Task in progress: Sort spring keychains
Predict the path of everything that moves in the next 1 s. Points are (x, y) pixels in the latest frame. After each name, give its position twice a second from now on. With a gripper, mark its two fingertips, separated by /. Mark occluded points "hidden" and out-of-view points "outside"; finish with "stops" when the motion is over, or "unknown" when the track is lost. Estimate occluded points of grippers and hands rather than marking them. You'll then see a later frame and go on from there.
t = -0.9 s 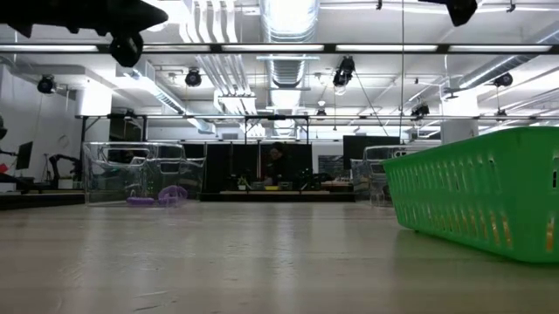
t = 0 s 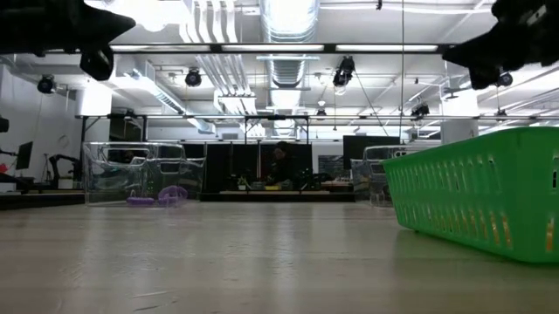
robot's left gripper: (139, 29)/(139, 29) (142, 57)/(142, 57) (145, 78)/(145, 78)
robot's right gripper: (442, 54)/(442, 54) (436, 87)/(436, 87) (434, 85)/(434, 85)

